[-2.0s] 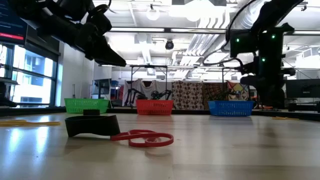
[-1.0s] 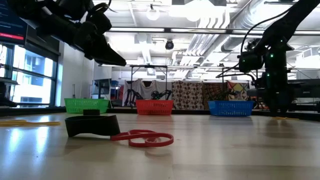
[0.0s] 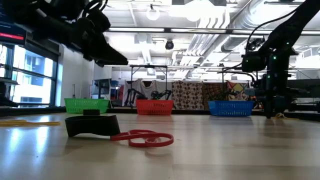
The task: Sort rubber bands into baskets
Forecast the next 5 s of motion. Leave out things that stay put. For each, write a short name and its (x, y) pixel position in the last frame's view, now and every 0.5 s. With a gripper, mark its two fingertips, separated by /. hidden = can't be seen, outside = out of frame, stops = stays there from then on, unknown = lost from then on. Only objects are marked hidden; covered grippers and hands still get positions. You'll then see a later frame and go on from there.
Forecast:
yellow rubber band: (283, 116) (263, 107) (243, 98) (228, 93) hidden hidden hidden hidden hidden hidden hidden
wide black rubber band: (93, 126) (93, 126) (93, 126) (93, 126) (93, 126) (93, 126) (93, 126) (93, 126) (94, 125) (95, 123) (101, 115)
robot's left gripper: (128, 62)/(127, 60) (129, 62)/(128, 59) (130, 58)/(129, 55) (130, 58)/(129, 55) (130, 58)/(129, 55) (129, 58)/(128, 56) (123, 55)/(122, 53) (82, 37)/(81, 37) (78, 55)/(60, 47) (84, 111)/(59, 113) (91, 119)/(81, 123)
robot's right gripper: (271, 121)/(279, 120) (266, 115)/(266, 115) (228, 84)/(228, 84) (227, 86)/(227, 86) (231, 104)/(231, 104) (224, 102)/(230, 102) (212, 85)/(212, 85) (203, 94)/(203, 94) (195, 91)/(195, 91) (193, 89)/(193, 89) (193, 89)/(193, 89)

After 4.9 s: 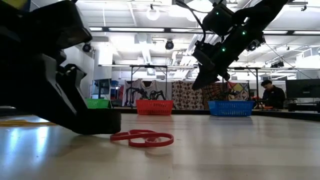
wide black rubber band: (97, 122) (118, 91) (138, 60) (142, 70) (146, 79) (147, 91) (150, 94) (149, 100) hidden hidden hidden
robot's left gripper: (91, 121)/(79, 125) (91, 125)/(91, 125) (136, 63)/(136, 63) (141, 57)/(141, 57) (139, 74)/(139, 74) (144, 90)/(144, 90) (146, 94)/(146, 94) (148, 97)/(149, 96) (147, 97)/(148, 97) (150, 89)/(151, 89) (134, 68)/(133, 67)
robot's right gripper: (193, 89)/(193, 89) (193, 88)/(193, 88) (193, 88)/(193, 88) (188, 83)/(188, 83) (186, 80)/(186, 80) stops

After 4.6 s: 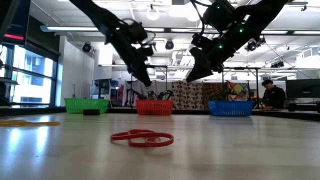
yellow rubber band: (28, 123) (28, 123) (28, 123) (28, 123) (25, 123) (18, 123) (42, 109) (88, 87) (134, 65) (147, 58) (158, 61)
robot's left gripper: (149, 85)/(150, 85) (128, 64)/(127, 63) (67, 67)/(60, 63) (25, 91)/(12, 89) (23, 114)/(5, 117) (8, 129)/outside (47, 97)/(47, 97) (118, 69)/(118, 69) (147, 46)/(147, 46) stops
robot's right gripper: (187, 81)/(187, 81) (186, 81)/(186, 81) (181, 93)/(181, 93) (181, 92)/(181, 92) (181, 92)/(181, 92) (180, 92)/(180, 92) (176, 87)/(176, 87) (159, 54)/(160, 54) (160, 52)/(163, 55) (161, 46)/(164, 46) (162, 46)/(162, 46)

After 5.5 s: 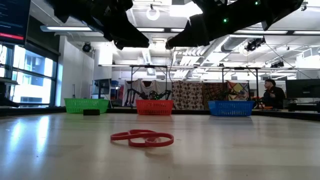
yellow rubber band: (171, 65) (189, 78) (206, 90) (218, 96) hidden hidden hidden hidden hidden hidden hidden
robot's left gripper: (148, 46)/(148, 42) (142, 58)/(142, 54) (143, 57)/(143, 54) (142, 59)/(142, 56) (142, 60)/(142, 56) (142, 61)/(141, 58) (139, 65)/(137, 61) (131, 49)/(129, 47) (108, 49)/(106, 48) (125, 73)/(108, 68) (139, 119)/(122, 118)
robot's right gripper: (167, 44)/(167, 44) (182, 65)/(182, 65) (207, 76)/(207, 76) (228, 84)/(228, 84) (231, 92)/(231, 92) (224, 104)/(225, 104) (220, 99)/(227, 98) (206, 87)/(207, 87) (190, 71)/(190, 71) (187, 68)/(187, 68) (186, 67)/(186, 67)

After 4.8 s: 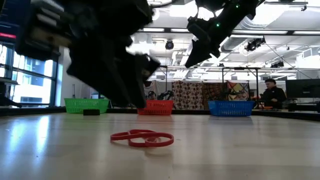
red rubber band: (142, 138) (142, 138) (144, 136) (139, 127) (125, 99) (120, 68) (110, 73) (94, 89) hidden hidden hidden
robot's left gripper: (139, 102)/(125, 101) (140, 121)/(124, 119) (142, 131)/(128, 130) (121, 128)/(120, 128) (116, 70)/(116, 70) (119, 44)/(119, 44) (110, 55)/(110, 55) (93, 79)/(93, 79) (86, 98)/(86, 98) (87, 97)/(88, 98) (99, 78)/(102, 78)
robot's right gripper: (186, 67)/(186, 67) (187, 67)/(187, 67) (186, 67)/(186, 67) (186, 67)/(186, 67) (184, 62)/(184, 62) (179, 54)/(179, 54) (177, 52)/(177, 52) stops

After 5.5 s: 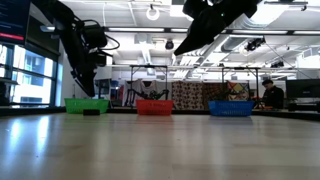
wide black rubber band: (91, 112) (91, 112) (91, 112) (108, 103) (128, 91) (149, 80) (149, 99) hidden hidden hidden hidden
robot's left gripper: (91, 95)/(93, 95) (88, 100)/(90, 101) (86, 111)/(88, 113) (90, 113)/(90, 113) (117, 90)/(117, 90) (146, 79)/(146, 79) (146, 98)/(146, 98) (146, 100)/(147, 100) (155, 96)/(157, 96) (152, 97)/(154, 97) (160, 76)/(160, 76)
robot's right gripper: (176, 53)/(176, 53) (159, 68)/(159, 68) (160, 68)/(160, 68) (160, 69)/(160, 69) (161, 70)/(161, 70) (164, 74)/(164, 74) (167, 78)/(167, 78) (168, 78)/(168, 78) (166, 77)/(166, 77) (167, 82)/(167, 82) (178, 76)/(178, 76)

